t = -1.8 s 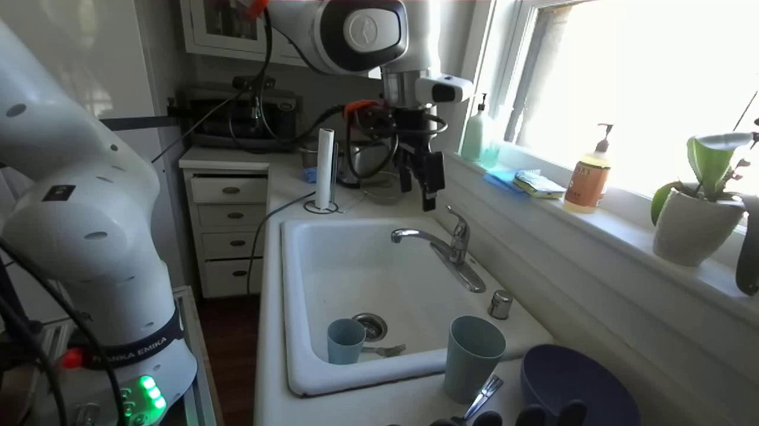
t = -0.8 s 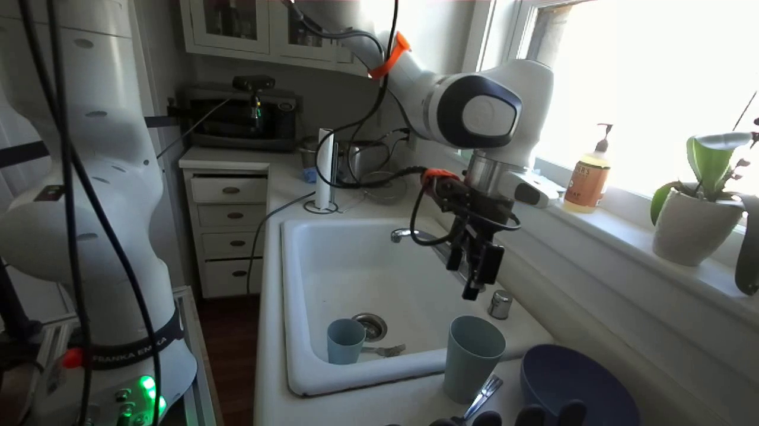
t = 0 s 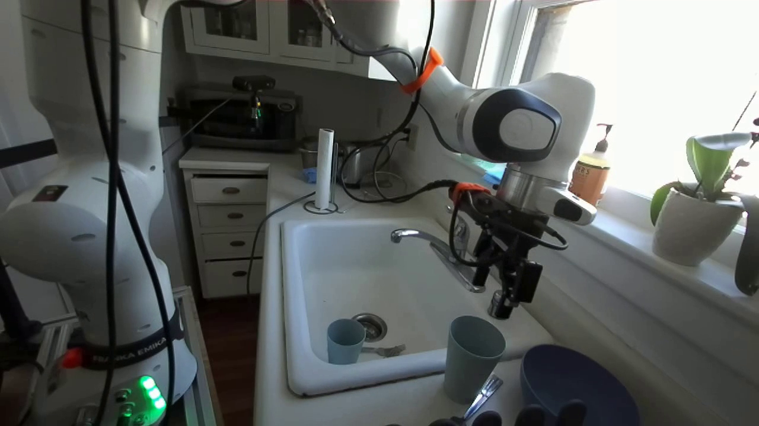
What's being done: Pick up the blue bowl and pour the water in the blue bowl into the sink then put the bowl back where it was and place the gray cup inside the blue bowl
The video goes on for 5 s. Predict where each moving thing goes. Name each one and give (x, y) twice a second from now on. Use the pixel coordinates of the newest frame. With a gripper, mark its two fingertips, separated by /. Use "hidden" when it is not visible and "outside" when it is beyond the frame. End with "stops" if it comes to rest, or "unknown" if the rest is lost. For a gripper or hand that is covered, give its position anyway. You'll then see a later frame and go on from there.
blue bowl: (579, 393) (579, 393) (579, 393) (579, 393) (579, 393) (582, 394) (599, 400) (605, 380) (588, 347) (569, 312) (554, 286)
gripper: (500, 316)/(478, 287) (510, 303)/(487, 275) (539, 323)/(512, 295) (558, 348)/(525, 319) (567, 363)/(539, 339) (560, 361)/(551, 353) (555, 360)/(554, 359) (558, 344)/(557, 342) (548, 308)/(546, 307) (516, 275)/(515, 274) (522, 256)/(521, 255)

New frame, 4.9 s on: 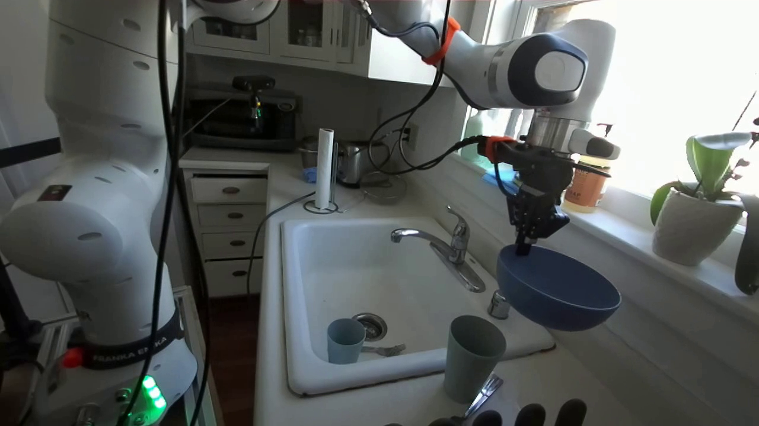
blue bowl: (557, 288) (541, 280) (477, 248) (448, 241) (432, 236) (421, 230) (413, 222) (409, 207) (406, 198) (406, 191) (406, 185)
gripper: (522, 255)/(521, 254) (509, 248)/(508, 247) (455, 220)/(454, 219) (414, 207)/(414, 205) (408, 204)/(408, 202) (407, 201)/(406, 199) (401, 188)/(400, 186) (401, 171)/(400, 169) (401, 161)/(401, 159) (404, 153)/(404, 151) (408, 146)/(408, 144)

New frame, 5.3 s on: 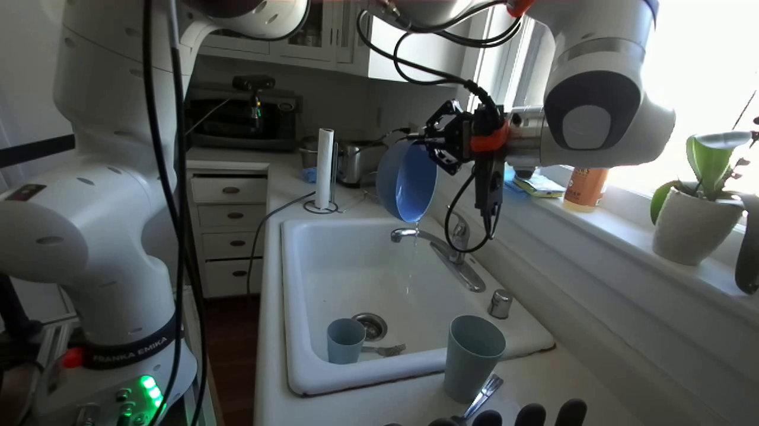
blue bowl: (407, 181) (414, 184) (421, 187) (438, 201) (461, 222) (483, 249) (502, 279) (524, 305) (539, 328) (548, 349) (552, 360)
gripper: (408, 144)/(408, 142) (405, 141)/(405, 139) (415, 146)/(415, 144) (426, 162)/(426, 160) (441, 188)/(440, 187) (462, 218)/(461, 217) (474, 246)/(473, 245) (493, 269)/(492, 268) (504, 292)/(502, 291) (510, 311)/(508, 309) (517, 322)/(516, 321)

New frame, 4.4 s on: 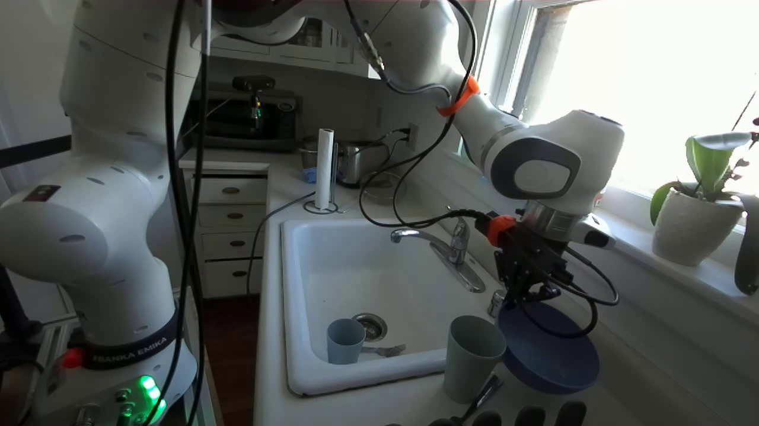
blue bowl: (547, 347) (551, 357) (555, 367) stops
gray cup: (473, 359) (473, 359) (473, 359) (473, 359) (473, 359) (473, 359) (473, 359) (473, 359) (473, 359) (476, 346) (489, 321)
gripper: (508, 308)/(507, 306) (516, 320)/(515, 319) (519, 327)/(515, 323) (532, 320)/(511, 300) (533, 298)/(508, 267) (500, 301)/(480, 270) (470, 323)/(454, 290) (461, 334)/(452, 313) (463, 329)/(462, 326) (467, 323)/(466, 321) (470, 283)/(469, 281)

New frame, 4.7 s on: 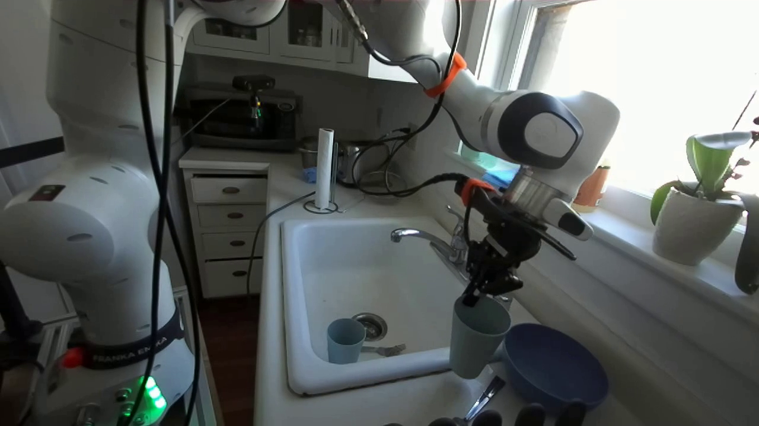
gray cup: (478, 335) (499, 309) (519, 288) (537, 301) (554, 314) (553, 328) (552, 342) stops
gripper: (467, 306)/(466, 305) (481, 264)/(480, 263) (499, 256)/(497, 255) (506, 262)/(504, 261) (532, 283)/(530, 282) (541, 303)/(539, 302) (536, 317)/(534, 315) (551, 321)/(530, 308) (574, 305)/(529, 281) (589, 266)/(539, 243) (586, 237)/(535, 216)

